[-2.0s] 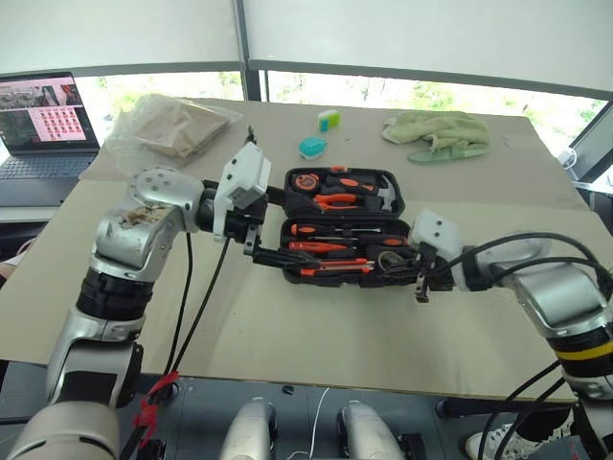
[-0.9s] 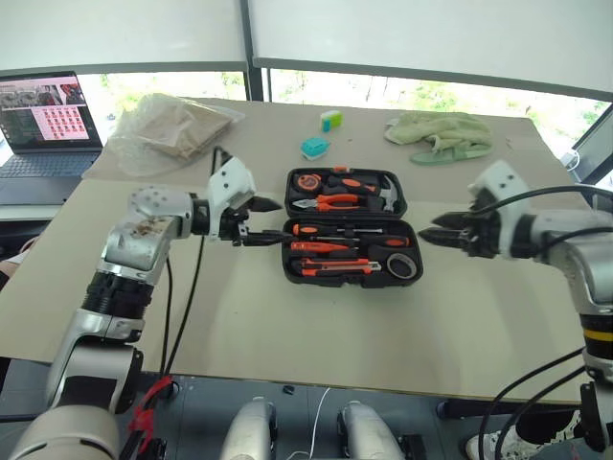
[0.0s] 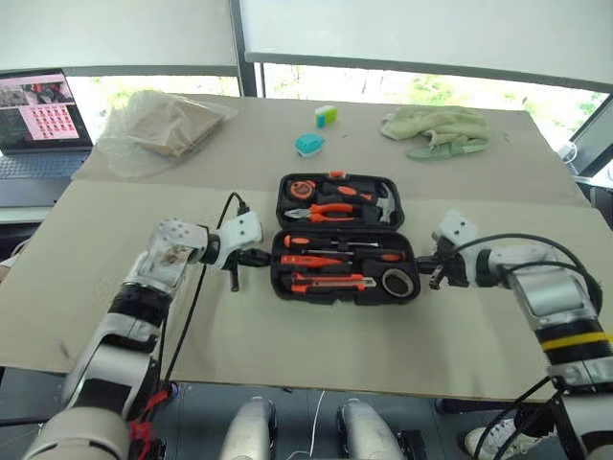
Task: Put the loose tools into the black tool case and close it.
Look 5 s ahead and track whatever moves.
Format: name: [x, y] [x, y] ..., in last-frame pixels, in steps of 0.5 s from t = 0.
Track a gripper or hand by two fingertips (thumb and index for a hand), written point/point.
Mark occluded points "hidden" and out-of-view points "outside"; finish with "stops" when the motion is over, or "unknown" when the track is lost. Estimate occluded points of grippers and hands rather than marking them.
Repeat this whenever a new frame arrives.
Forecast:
black tool case: [343, 241] [331, 286] [331, 286] [331, 286] [332, 283] [337, 272] [345, 255] [347, 258] [339, 290] [339, 296] [346, 292]
black tape roll: [397, 283] [388, 338] [388, 338] [388, 338] [386, 338] [390, 331] [396, 319] [396, 317] hidden hidden hidden
left gripper: [273, 262]/[272, 257] [254, 302]/[255, 297] [239, 266]/[228, 253] [267, 246]/[264, 238] [276, 240]/[275, 234] [277, 234]/[277, 228] [278, 226]/[281, 219] [274, 232]/[273, 223] [260, 262]/[242, 235] [251, 245]/[239, 225] [273, 256]/[270, 249]
right gripper: [414, 265]/[415, 260] [409, 324]/[410, 317] [430, 296]/[443, 284] [405, 257]/[409, 250] [393, 255]/[395, 250] [398, 250]/[401, 244] [410, 239]/[412, 233] [416, 249]/[423, 240] [429, 285]/[454, 260] [414, 370]/[421, 352] [392, 339]/[395, 332]

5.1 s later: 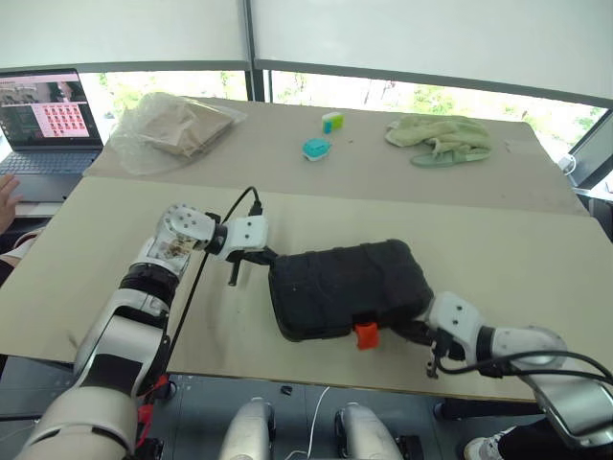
black tool case: [348, 290] [344, 286] [341, 283] [339, 281] [337, 280] stops
left gripper: [279, 261]/[278, 256] [320, 276]/[320, 270] [350, 280]/[350, 274] [349, 277]/[349, 272] [348, 275]/[348, 270] [349, 275]/[349, 270] [348, 275]/[348, 270] [348, 275]/[348, 270] [349, 275]/[349, 270] [350, 276]/[350, 271] [305, 281]/[307, 267]
right gripper: [388, 327]/[391, 322] [407, 341]/[410, 337] [394, 338]/[397, 334] [380, 328]/[383, 324] [365, 318]/[368, 314] [368, 326]/[371, 322] [368, 330]/[370, 327] [361, 319]/[365, 315] [362, 315]/[366, 312] [359, 307]/[363, 303] [402, 305]/[407, 290]
human hand: [1, 182]/[11, 174] [6, 192]/[25, 184] [11, 197]/[36, 189] [14, 200]/[38, 193] [16, 203]/[40, 197] [18, 203]/[43, 197] [15, 202]/[41, 196] [17, 201]/[40, 194] [16, 201]/[40, 195] [17, 199]/[42, 194] [12, 198]/[35, 192]

